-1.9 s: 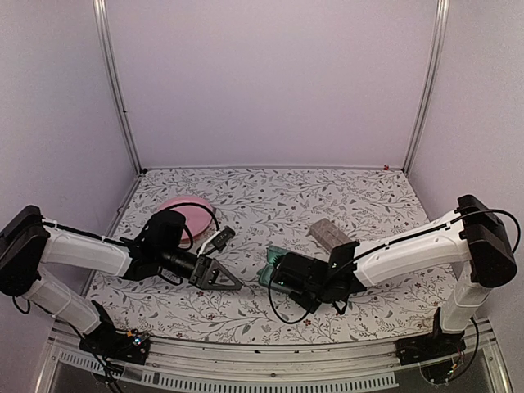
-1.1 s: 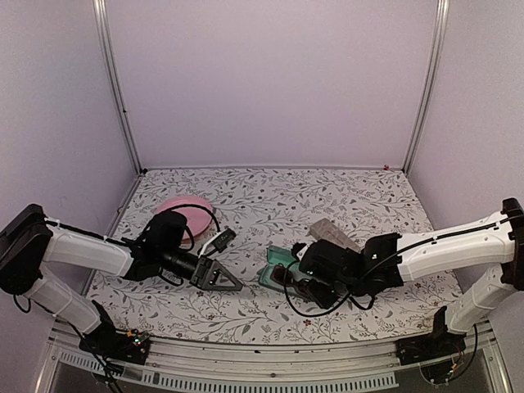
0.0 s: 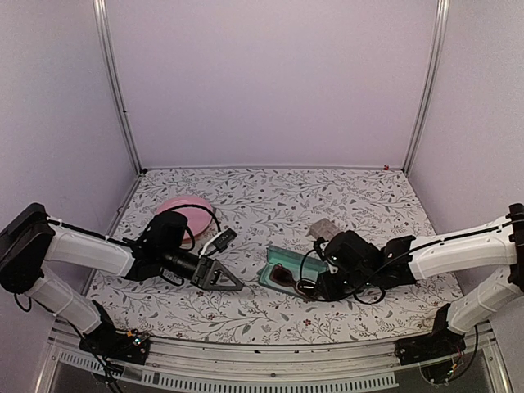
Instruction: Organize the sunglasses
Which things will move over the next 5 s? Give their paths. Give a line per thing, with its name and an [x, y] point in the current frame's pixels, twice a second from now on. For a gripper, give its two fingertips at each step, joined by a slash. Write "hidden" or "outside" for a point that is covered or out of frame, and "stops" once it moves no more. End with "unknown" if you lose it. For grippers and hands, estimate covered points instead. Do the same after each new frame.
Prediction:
robot's left gripper: [241, 287]/[242, 287] [241, 287]/[242, 287] [240, 289]/[241, 288] [240, 288]/[241, 288] [241, 287]/[241, 287] [240, 288]/[241, 288] [239, 290]/[240, 290] [239, 291]/[240, 291] [238, 288]/[243, 289] [242, 274]/[255, 278] [238, 272]/[252, 277]
robot's right gripper: [315, 288]/[323, 285] [314, 286]/[321, 283] [312, 282]/[320, 279] [315, 288]/[325, 285] [312, 289]/[320, 287] [310, 285]/[318, 283] [309, 281]/[316, 279] [307, 277]/[317, 274] [306, 273]/[319, 269] [300, 283]/[310, 279] [276, 277]/[285, 273]

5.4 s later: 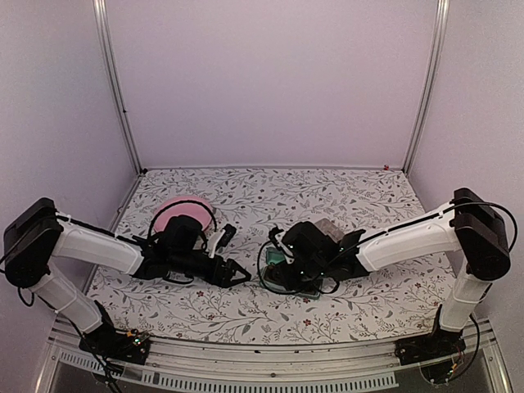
robot's left gripper: [236, 273]/[250, 278] [236, 274]/[250, 279] [236, 274]/[250, 279] [236, 276]/[250, 282] [236, 277]/[250, 282] [236, 278]/[250, 283] [240, 276]/[254, 283] [257, 275]/[271, 291] [263, 275]/[276, 292] stops
robot's right gripper: [274, 276]/[282, 271] [275, 273]/[283, 269] [275, 271]/[285, 265] [273, 274]/[287, 266] [273, 286]/[287, 276] [278, 286]/[293, 276] [292, 256]/[310, 247] [310, 248]/[327, 242] [309, 256]/[318, 253] [308, 260]/[313, 258] [303, 270]/[308, 268]

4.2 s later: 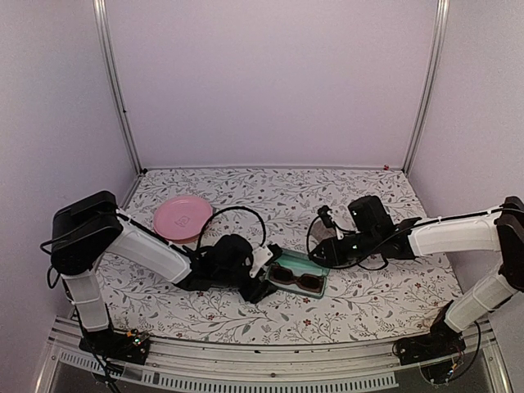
robot's left gripper: [264, 274]/[276, 290] [265, 274]/[276, 288] [265, 274]/[276, 287] [259, 276]/[273, 291] [254, 278]/[268, 294] [253, 280]/[268, 296] [253, 280]/[266, 286] [267, 278]/[274, 278] [272, 272]/[276, 272] stops
robot's right gripper: [309, 257]/[316, 255] [305, 265]/[311, 263] [299, 283]/[305, 280] [301, 280]/[316, 272] [297, 289]/[319, 271] [295, 290]/[311, 274] [293, 285]/[310, 276] [289, 284]/[307, 278] [287, 285]/[304, 279] [290, 284]/[307, 280] [295, 282]/[308, 280]

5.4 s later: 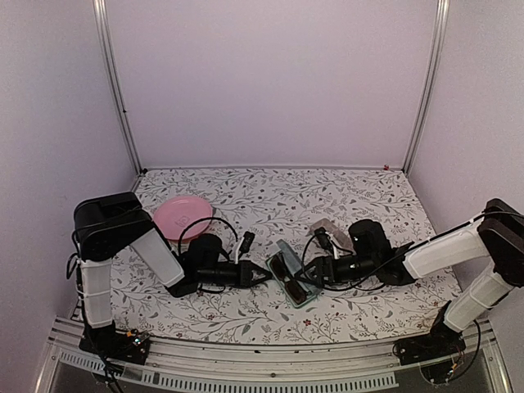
robot's left gripper: [270, 275]/[270, 275] [267, 270]/[269, 270] [279, 262]/[281, 263] [282, 265]/[284, 265] [286, 263]/[287, 263] [289, 263]/[291, 263] [282, 268]/[285, 268] [279, 266]/[283, 267] [286, 264]/[289, 265] [283, 268]/[287, 269] [288, 265]/[291, 265]

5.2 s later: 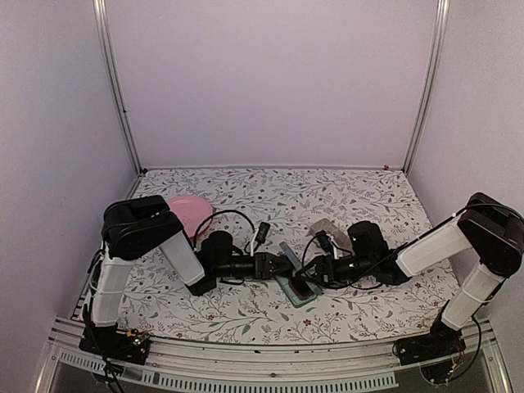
robot's left gripper: [289, 264]/[292, 265] [290, 264]/[293, 265] [288, 263]/[291, 264] [280, 265]/[283, 266] [269, 274]/[273, 275] [274, 275]/[277, 275] [274, 276]/[277, 276] [274, 276]/[276, 276] [274, 276]/[276, 276] [273, 276]/[275, 277] [278, 270]/[282, 271]
robot's right gripper: [297, 276]/[308, 280] [298, 276]/[308, 280] [298, 276]/[308, 281] [298, 276]/[308, 280] [298, 275]/[309, 279] [293, 277]/[307, 279] [289, 278]/[307, 277] [287, 280]/[311, 277] [286, 284]/[313, 279] [286, 288]/[306, 281] [290, 281]/[309, 279]

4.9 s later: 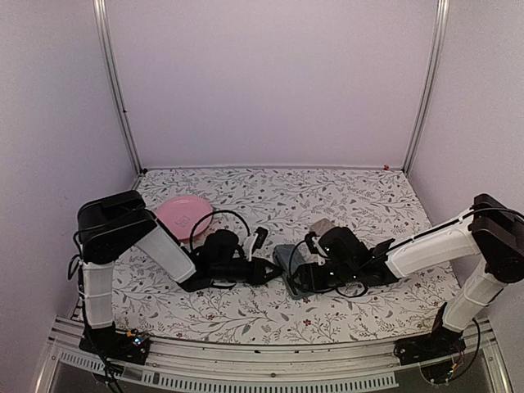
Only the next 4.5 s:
robot's left gripper: [278, 271]/[282, 272] [282, 267]/[286, 268] [283, 269]/[285, 270] [283, 269]/[286, 270] [280, 271]/[283, 272] [271, 280]/[275, 281] [267, 279]/[271, 281] [265, 271]/[269, 272] [263, 267]/[267, 268] [262, 267]/[267, 268]
robot's right gripper: [290, 282]/[308, 279] [298, 276]/[312, 279] [305, 272]/[312, 280] [306, 275]/[315, 287] [309, 256]/[327, 262] [286, 282]/[306, 278] [291, 301]/[312, 295] [295, 294]/[316, 286] [293, 291]/[310, 284] [290, 292]/[308, 284]

